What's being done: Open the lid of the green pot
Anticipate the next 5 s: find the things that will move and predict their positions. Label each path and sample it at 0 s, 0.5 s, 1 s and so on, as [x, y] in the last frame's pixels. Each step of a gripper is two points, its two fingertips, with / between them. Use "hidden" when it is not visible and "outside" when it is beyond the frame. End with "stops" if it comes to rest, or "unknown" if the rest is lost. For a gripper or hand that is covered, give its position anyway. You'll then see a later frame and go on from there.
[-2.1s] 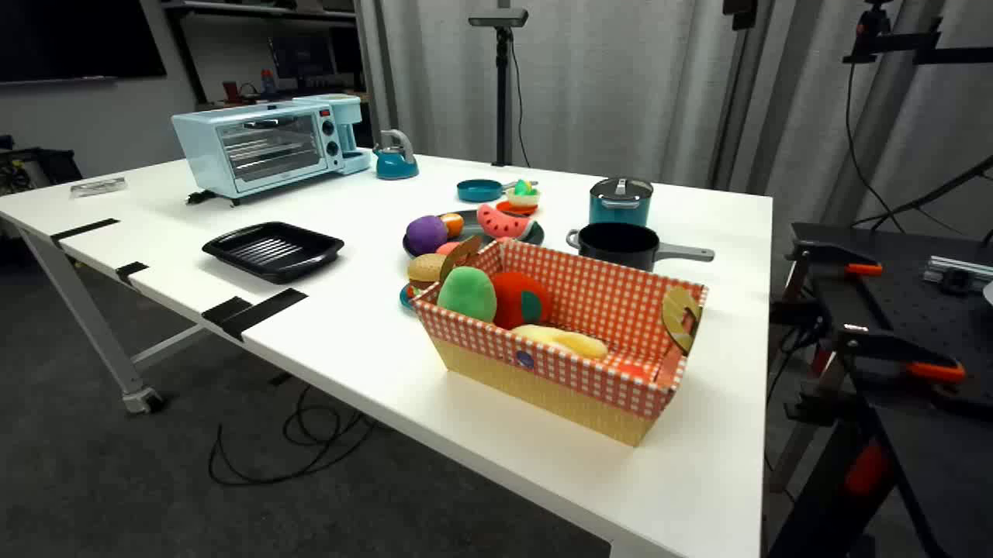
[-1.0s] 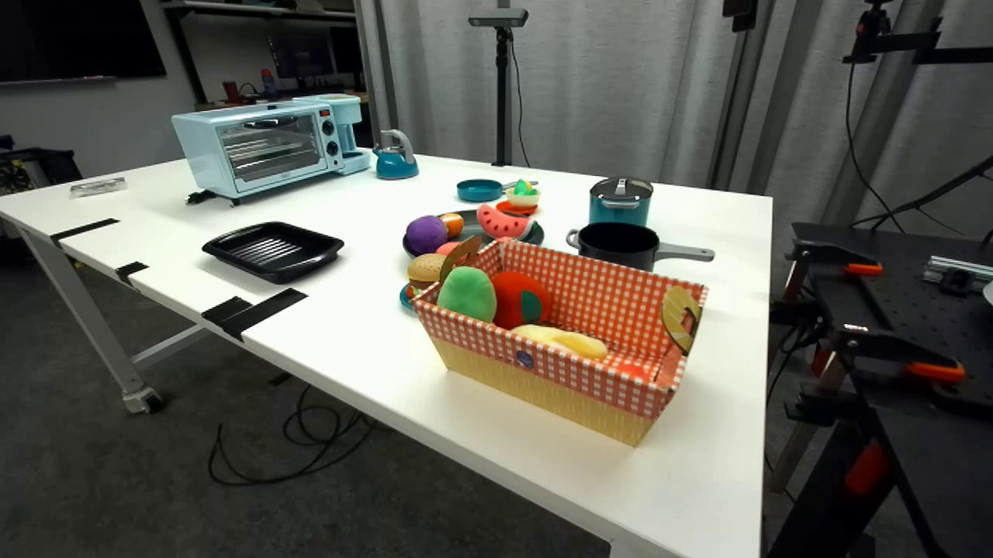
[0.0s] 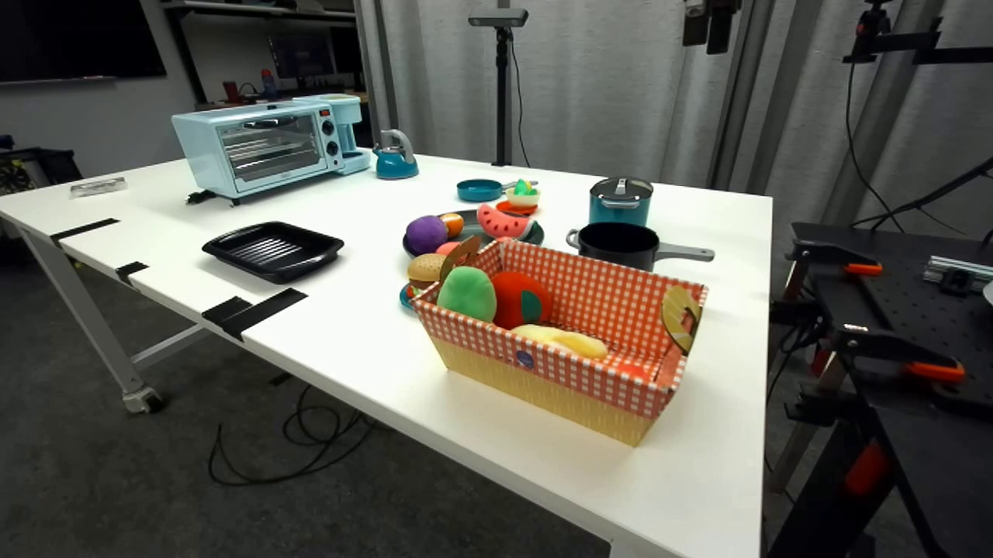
gripper: [717, 52]/[696, 45] [669, 72]/[629, 68] [641, 87]/[593, 83] [633, 102]/[581, 96] [626, 96]/[574, 85] [628, 99]/[575, 88] [646, 115]/[592, 109] [648, 127]/[597, 124] [647, 153]/[598, 152] [635, 167]/[609, 167] [642, 166]/[600, 166]

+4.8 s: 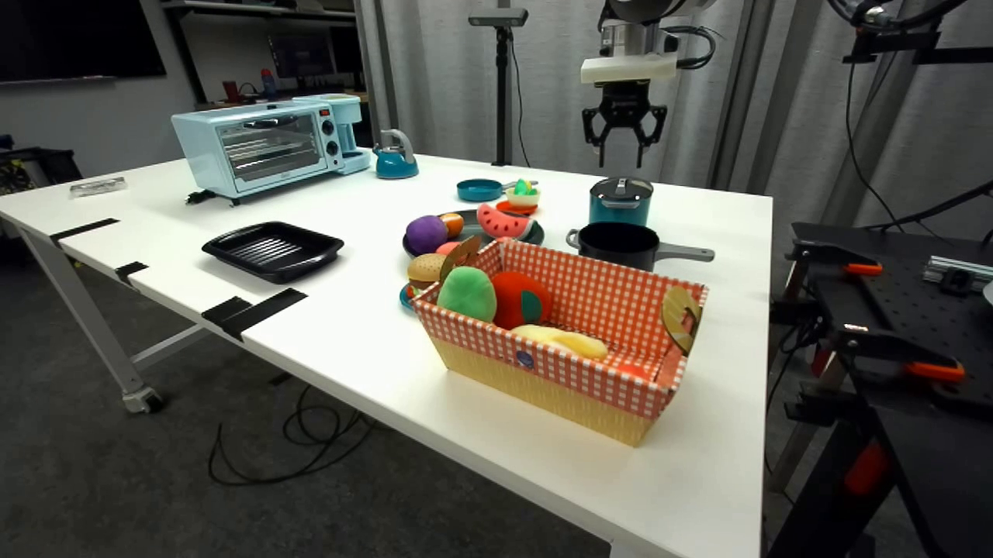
glass pot lid: [621, 188] [621, 188] [620, 188] [619, 189] [619, 183] [619, 180] [623, 167] [619, 162] [609, 166] [598, 170] [574, 242]
gripper: [638, 166]/[604, 166] [641, 173]/[599, 174] [628, 183]/[607, 184] [624, 184]/[616, 184] [623, 181]/[615, 182] [622, 182]/[614, 184] [627, 171]/[618, 173] [629, 155]/[620, 157] [619, 169]/[610, 172] [610, 162]/[599, 165] [620, 147]/[581, 162]

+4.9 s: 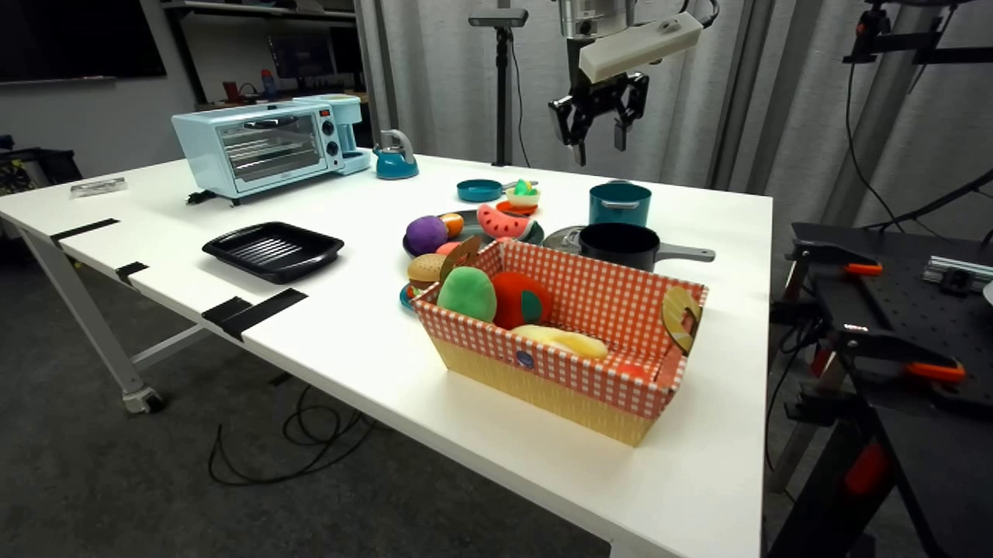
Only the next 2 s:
gripper: [618, 149]/[583, 162] [630, 143]/[580, 163] [656, 147]/[614, 173] [688, 135]/[658, 169] [699, 133]/[676, 169]

